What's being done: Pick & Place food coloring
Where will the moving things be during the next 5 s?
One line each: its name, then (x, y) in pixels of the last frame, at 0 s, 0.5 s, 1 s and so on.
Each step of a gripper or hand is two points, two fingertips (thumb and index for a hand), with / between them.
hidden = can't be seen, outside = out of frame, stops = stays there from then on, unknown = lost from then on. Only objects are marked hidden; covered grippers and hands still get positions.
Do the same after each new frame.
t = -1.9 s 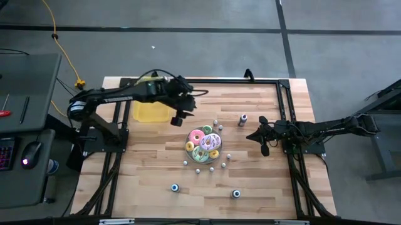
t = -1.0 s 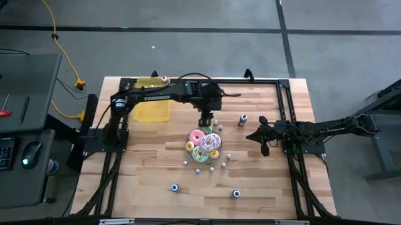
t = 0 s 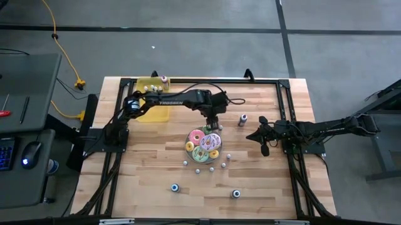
robot's left gripper: (214, 113)/(215, 119) (217, 112)/(213, 120) (220, 119)/(215, 126) (221, 117)/(216, 125) (218, 116)/(214, 123) (219, 118)/(215, 126) (219, 117)/(215, 125) (218, 119)/(216, 123) (217, 120)/(216, 122) (217, 120)/(216, 121) (218, 111)/(217, 113)

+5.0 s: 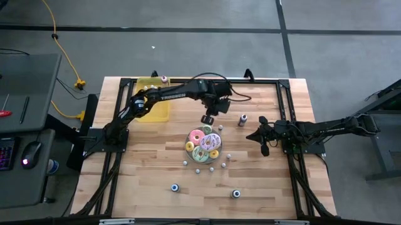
hand on the left: outside outside outside outside outside (123, 217)/(123, 214) (117, 210)/(118, 207) (121, 208)/(121, 204) (121, 208)/(121, 204) (120, 209)/(121, 206) (115, 216)/(117, 213)
robot's left gripper: (218, 111)/(217, 113) (210, 118)/(210, 119) (198, 108)/(199, 110) (177, 108)/(178, 109) (156, 98)/(157, 98) (149, 93)/(150, 93) (144, 91)/(146, 92) (145, 93)/(147, 93) (144, 93)/(147, 94) (144, 92)/(147, 92) (146, 88)/(153, 88)

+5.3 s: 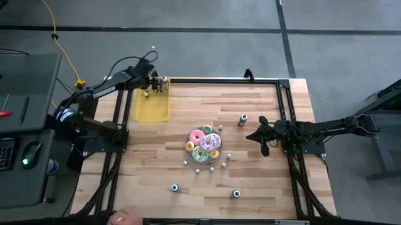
robot's left gripper: (145, 81)/(155, 83) (158, 66)/(168, 70) (180, 70)/(188, 77) (198, 95)/(204, 104) (211, 111)/(214, 121) (212, 113)/(217, 122) (214, 115)/(218, 125) (219, 118)/(223, 128) (220, 119)/(224, 129) stops

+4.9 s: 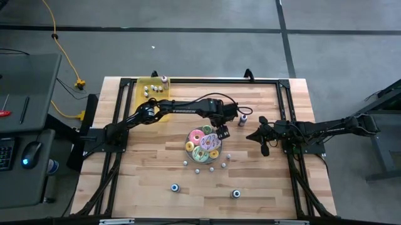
robot's left gripper: (220, 122)/(222, 130) (220, 123)/(222, 129) (220, 124)/(222, 129) (221, 123)/(223, 128) (220, 123)/(221, 127) (220, 123)/(221, 127) (220, 124)/(220, 126) (220, 121)/(221, 123) (219, 121)/(220, 123) (210, 117)/(210, 119) (196, 106)/(196, 107)

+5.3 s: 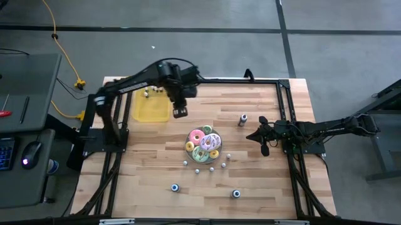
hand on the left: outside outside (121, 224)/(123, 221) (122, 219)/(123, 216) (124, 213)/(124, 210) (124, 212)/(124, 209) (125, 211)/(125, 208) outside outside outside outside
robot's left gripper: (183, 105)/(183, 106) (161, 106)/(163, 107) (151, 93)/(152, 93) (149, 92)/(151, 93) (151, 94)/(153, 94) (151, 94)/(152, 94) (151, 94)/(153, 95) (151, 93)/(155, 94) (153, 84)/(158, 86) (167, 73)/(171, 76) (186, 92)/(189, 97)

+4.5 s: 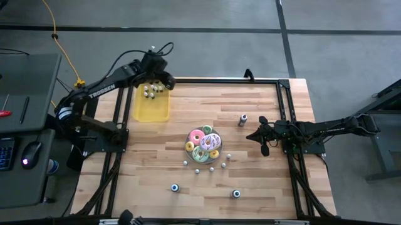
robot's left gripper: (167, 73)/(171, 76) (186, 92)/(189, 97) (210, 107)/(211, 113) (228, 109)/(228, 115) (231, 114)/(230, 121) (239, 108)/(237, 120) (243, 110)/(241, 122) (244, 112)/(243, 123) (244, 114)/(243, 125) (245, 113)/(245, 122) (246, 113)/(245, 121)

